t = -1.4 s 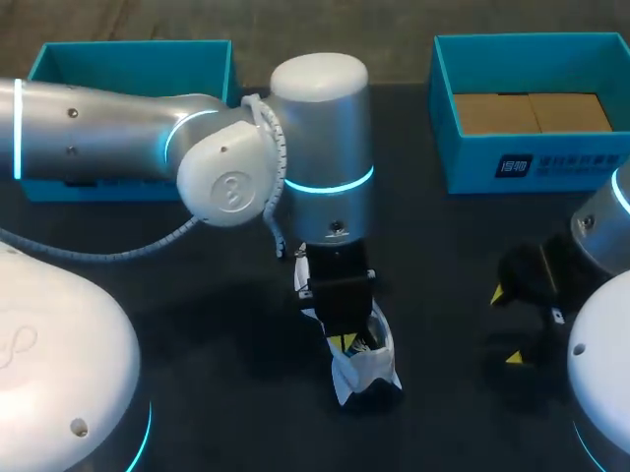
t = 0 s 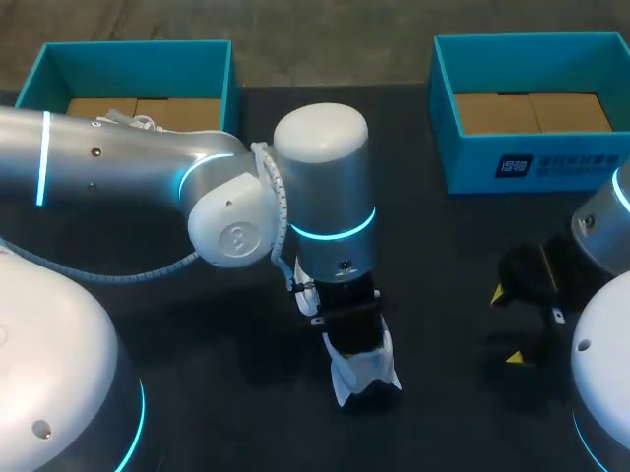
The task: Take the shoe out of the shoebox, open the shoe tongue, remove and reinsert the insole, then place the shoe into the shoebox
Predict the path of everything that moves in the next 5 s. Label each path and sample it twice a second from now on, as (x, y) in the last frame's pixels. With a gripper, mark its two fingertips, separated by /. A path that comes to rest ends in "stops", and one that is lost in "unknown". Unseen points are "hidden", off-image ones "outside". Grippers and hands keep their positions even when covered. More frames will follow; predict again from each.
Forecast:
robot's left gripper: (352, 359)/(351, 359) (355, 343)/(354, 343) (349, 366)/(349, 366) (357, 368)/(357, 368) (365, 346)/(365, 346) (347, 355)/(346, 355) (362, 359)/(361, 359) (364, 359)/(363, 359) (368, 363)/(368, 363) (367, 352)/(367, 352) (364, 361)/(363, 361)

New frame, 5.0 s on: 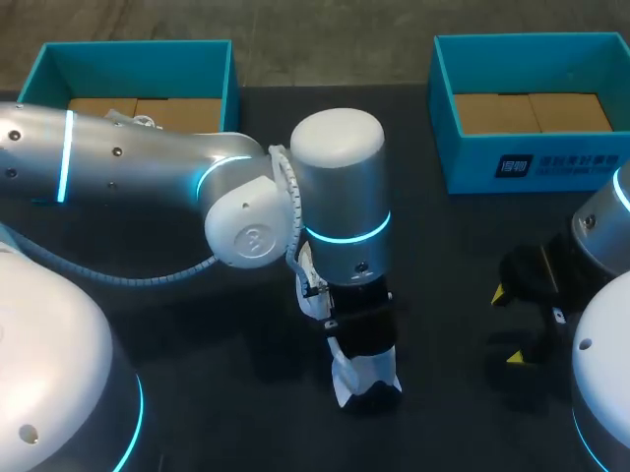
robot's left gripper: (364, 361)/(363, 361) (354, 366)/(353, 366) (362, 364)/(361, 364) (361, 344)/(360, 345) (353, 336)/(353, 336) (359, 338)/(346, 342) (373, 325)/(332, 337) (373, 313)/(320, 330) (367, 289)/(315, 309) (359, 272)/(318, 288) (347, 288)/(326, 295)

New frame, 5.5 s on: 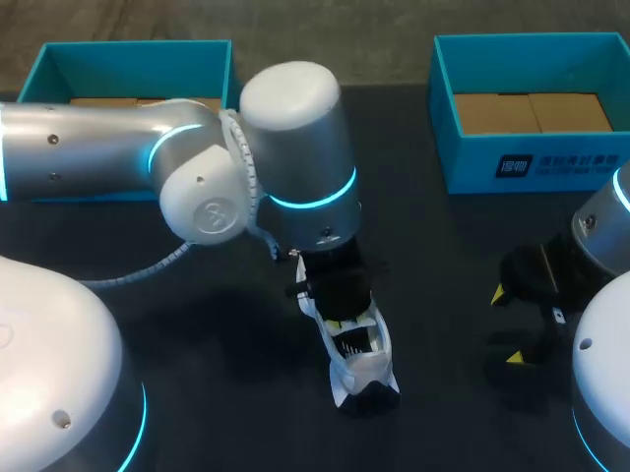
robot's left gripper: (353, 319)/(338, 323) (358, 316)/(343, 321) (358, 309)/(341, 314) (347, 275)/(297, 302) (343, 276)/(290, 308) (334, 281)/(301, 331) (338, 302)/(323, 356) (361, 328)/(364, 386) (361, 350)/(369, 404) (363, 357)/(374, 409) (363, 366)/(377, 417)

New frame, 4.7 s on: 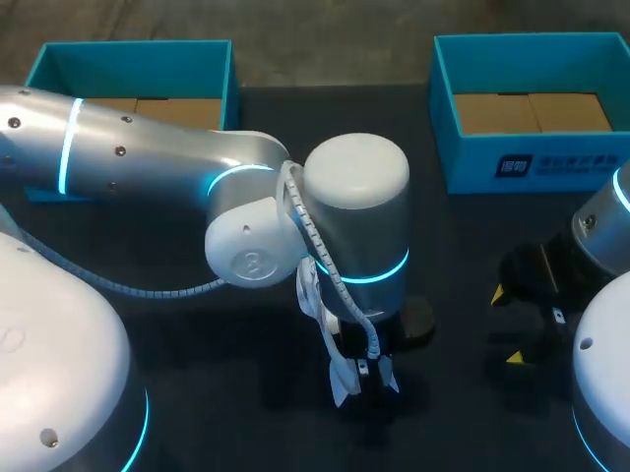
white and beige sneaker: (346, 328) (346, 324) (345, 320) (343, 312) (322, 253) (281, 165) (211, 76) (140, 33) (113, 24) (93, 15) (88, 12)
robot's left gripper: (362, 360)/(375, 411) (365, 367)/(381, 418) (368, 374)/(378, 405) (364, 381)/(367, 390) (336, 328)/(338, 337) (292, 230)/(292, 238) (196, 122)/(194, 129) (108, 60)/(106, 65) (92, 51)/(89, 57) (75, 34)/(74, 40) (52, 31)/(46, 35)

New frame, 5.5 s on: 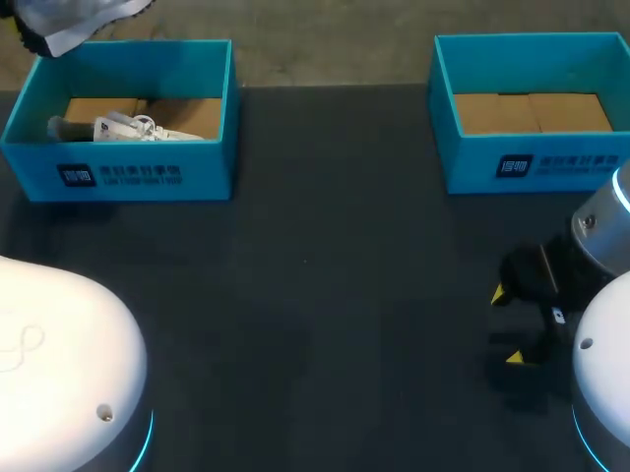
white and beige sneaker: (80, 13) (72, 16) (77, 23) (86, 32) (98, 43) (110, 54) (120, 70) (129, 82) (136, 90) (140, 95) (143, 100)
black insole: hidden (64, 15) (67, 23) (75, 32) (87, 44) (101, 56) (111, 72) (121, 84) (128, 92) (132, 97) (135, 102)
robot's left gripper: (21, 26)/(13, 29) (2, 30)/outside outside outside (20, 43)/(12, 42) (34, 56)/(26, 55) (45, 71)/(37, 70) (57, 82)/(49, 81) (65, 91)/(57, 90) (70, 97)/(63, 96) (78, 100)/(65, 98)

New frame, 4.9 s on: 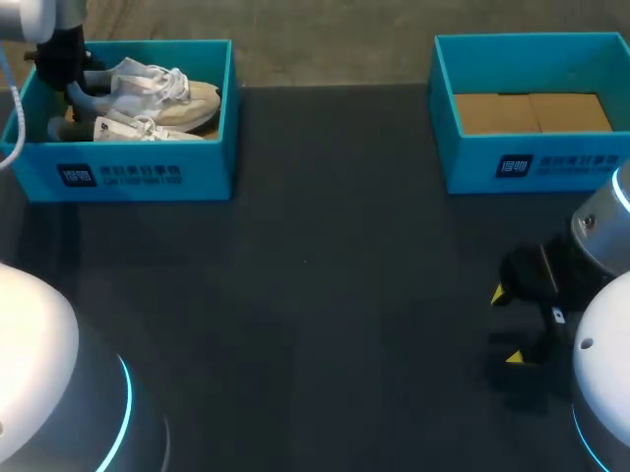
robot's left gripper: (75, 100)/(67, 99) (82, 101)/(56, 98) (88, 95)/(56, 94) (84, 72)/(40, 75) (75, 67)/(29, 70) (66, 93)/(19, 95) (68, 119)/(21, 119) (72, 131)/(25, 130) (76, 141)/(29, 140) (74, 149)/(36, 148) (74, 156)/(40, 155)

